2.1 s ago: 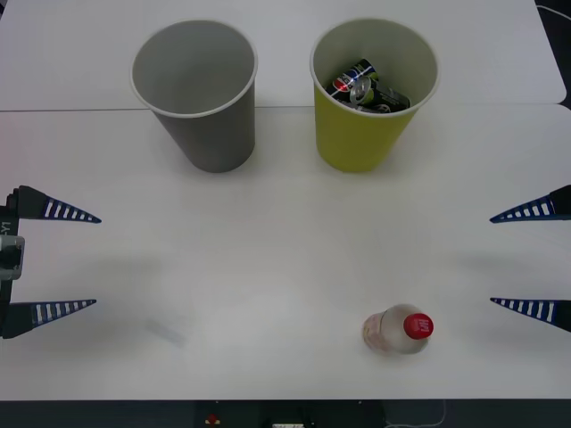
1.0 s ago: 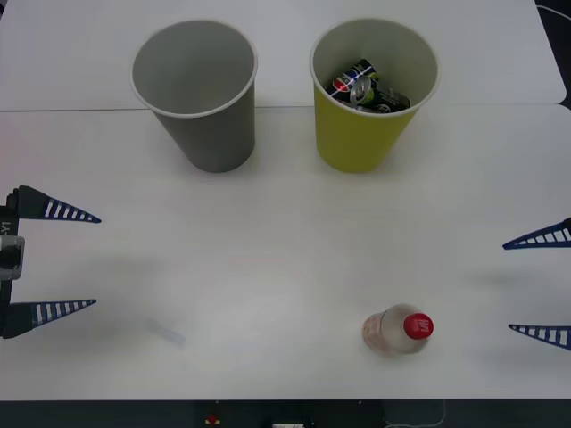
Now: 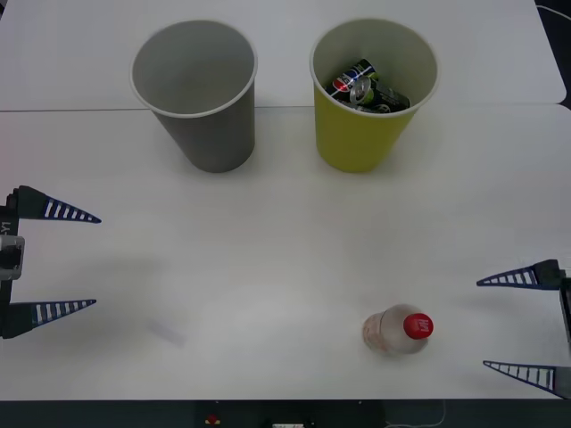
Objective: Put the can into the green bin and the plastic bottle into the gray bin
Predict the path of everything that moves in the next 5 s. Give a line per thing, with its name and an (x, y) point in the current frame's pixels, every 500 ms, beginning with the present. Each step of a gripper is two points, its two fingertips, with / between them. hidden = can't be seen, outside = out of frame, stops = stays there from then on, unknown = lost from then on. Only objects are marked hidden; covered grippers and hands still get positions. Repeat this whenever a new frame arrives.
clear plastic bottle with red cap: (397, 330) (397, 330) (397, 330) (397, 330) (402, 322) (407, 319) (410, 289) (414, 241) (419, 191) (417, 131) (379, 86)
robot's right gripper: (489, 360)/(482, 287) (455, 363)/(452, 293) (414, 362)/(415, 295) (388, 358)/(390, 294) (384, 332)/(384, 315) (388, 329)/(387, 313) (388, 298)/(389, 283) (394, 247)/(398, 237) (390, 193)/(396, 187) (394, 137)/(400, 131) (349, 84)/(358, 78)

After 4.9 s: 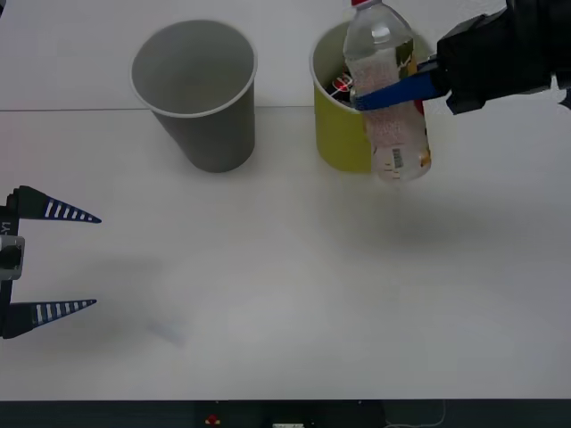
clear plastic bottle with red cap: (387, 92) (324, 45) (244, 24) (198, 22) (192, 60) (189, 101) (209, 93) (214, 99) stops
robot's right gripper: (358, 93)/(366, 86) (290, 38)/(301, 32) (219, 17)/(232, 11) (170, 11)/(183, 5) (158, 18)/(170, 11) (137, 26)/(185, 1) (157, 31)/outside (228, 50)/(272, 10) (325, 114)/(354, 59) (417, 203)/(431, 132) (488, 276)/(490, 195)

